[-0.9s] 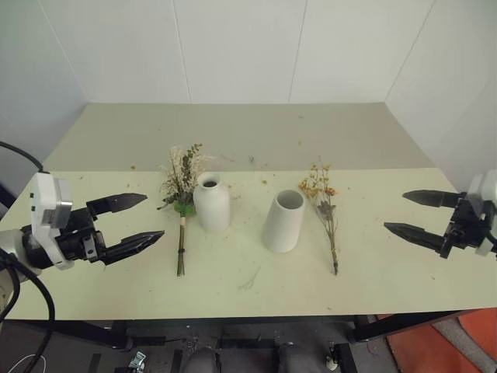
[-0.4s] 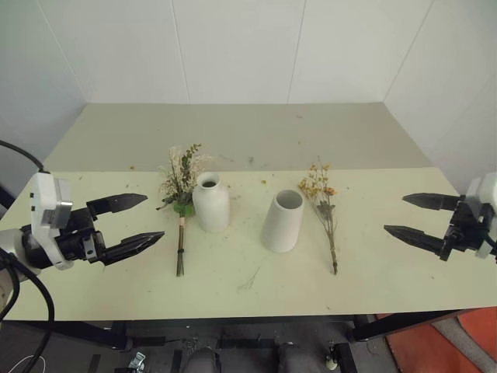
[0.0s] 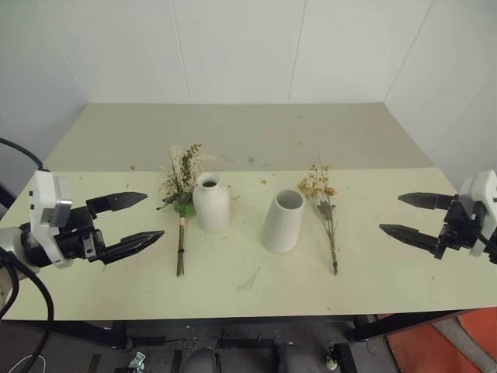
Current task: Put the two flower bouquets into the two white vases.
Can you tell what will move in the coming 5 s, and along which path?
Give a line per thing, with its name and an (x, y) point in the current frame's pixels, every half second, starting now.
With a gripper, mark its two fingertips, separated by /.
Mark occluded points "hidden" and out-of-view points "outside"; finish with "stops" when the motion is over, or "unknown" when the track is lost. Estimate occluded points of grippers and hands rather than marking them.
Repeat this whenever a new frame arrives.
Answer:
pink rose bouquet: (183, 196) (183, 196) (183, 196) (189, 197) (192, 136) (192, 59) (210, 53) (215, 62) (223, 95) (235, 127) (232, 131)
left gripper: (148, 196)/(165, 232) (150, 207)/(173, 230) (169, 219)/(190, 231) (174, 217)/(182, 222) (184, 162)/(191, 164) (196, 94)/(205, 95) (213, 95)/(221, 97) (217, 110)/(225, 112) (201, 134)/(215, 142) (171, 154)/(196, 171) (180, 186)/(189, 226)
right gripper: (398, 197)/(379, 225) (387, 185)/(370, 216) (378, 180)/(363, 212) (374, 184)/(361, 218) (371, 187)/(358, 222) (367, 189)/(355, 224) (367, 188)/(354, 224) (369, 186)/(355, 222) (370, 186)/(355, 221) (371, 186)/(356, 220) (364, 202)/(344, 221)

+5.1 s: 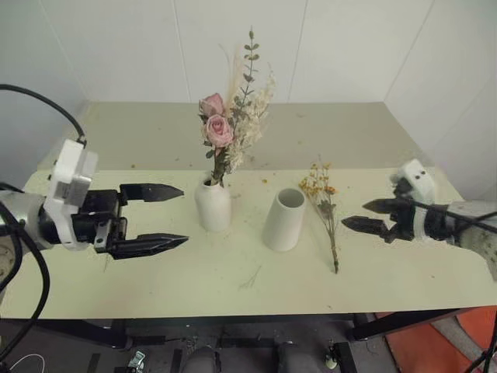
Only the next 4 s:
yellow dried flower bouquet: (325, 208) (327, 208) (313, 207) (363, 100) (350, 83) (330, 129) (312, 169) (295, 196) (295, 196)
left gripper: (184, 193)/(189, 238) (186, 194)/(191, 237) (186, 195)/(193, 239) (188, 191)/(194, 234) (190, 189)/(194, 232) (191, 190)/(194, 233) (190, 192)/(194, 235) (172, 194)/(176, 237) (153, 202)/(162, 243)
right gripper: (362, 206)/(341, 221) (333, 243)/(314, 254) (332, 235)/(327, 241) (352, 156)/(347, 159) (327, 141)/(318, 145) (303, 169)/(290, 177) (334, 188)/(313, 207) (363, 200)/(349, 227) (388, 200)/(377, 229)

